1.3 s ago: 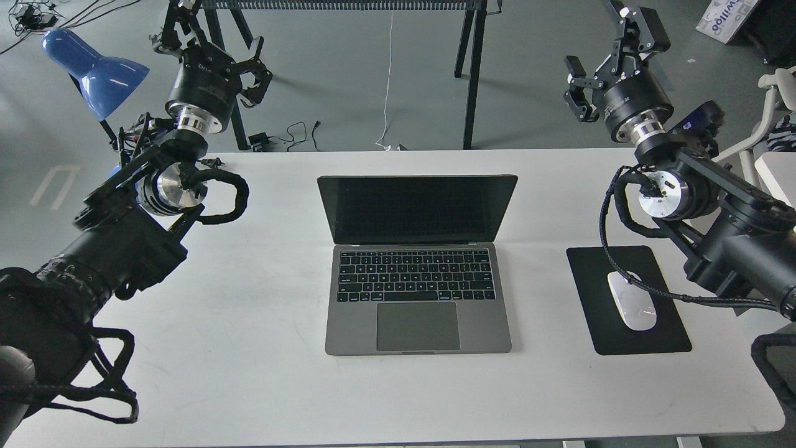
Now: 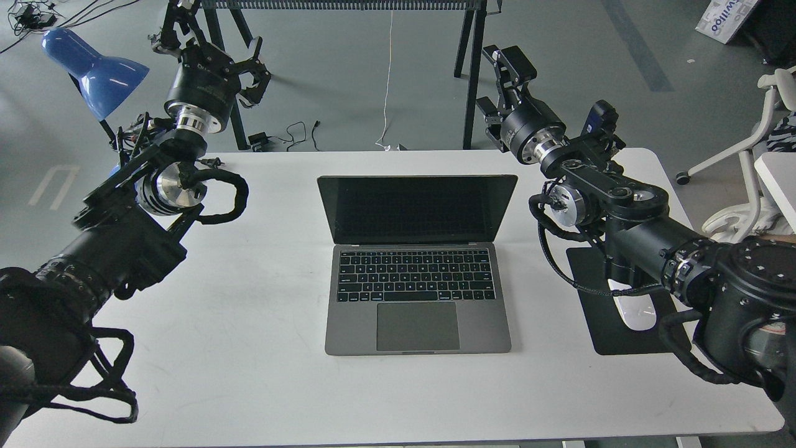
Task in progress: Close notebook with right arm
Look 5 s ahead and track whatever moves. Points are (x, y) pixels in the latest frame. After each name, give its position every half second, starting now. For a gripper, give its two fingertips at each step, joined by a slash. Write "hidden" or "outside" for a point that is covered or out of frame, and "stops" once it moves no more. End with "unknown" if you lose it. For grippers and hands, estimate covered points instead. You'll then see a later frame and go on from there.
grey laptop: (418, 264) (418, 264) (418, 264) (418, 267) (418, 279) (418, 293) stops
robot's right gripper: (486, 50)/(479, 97) (435, 68)/(431, 116) (452, 68)/(446, 117) (465, 80)/(458, 129) (459, 103)/(452, 150) (472, 134)/(466, 182) (474, 182)/(471, 228) (468, 225)/(469, 269) (472, 264)/(478, 306) (468, 284)/(478, 324) (451, 239)/(456, 282)

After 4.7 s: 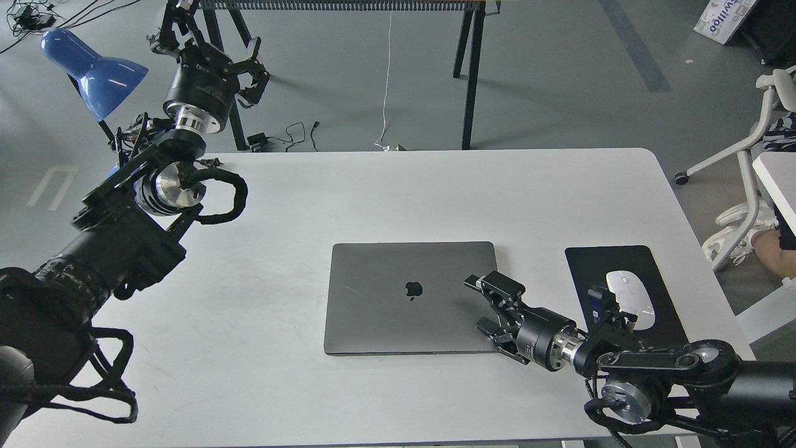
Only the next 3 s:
robot's right gripper: (465, 282)/(475, 322) (445, 179)/(445, 224) (531, 18)/(509, 72) (535, 25)/(516, 78) (544, 7)/(521, 61) outside/(523, 37) outside/(532, 44)

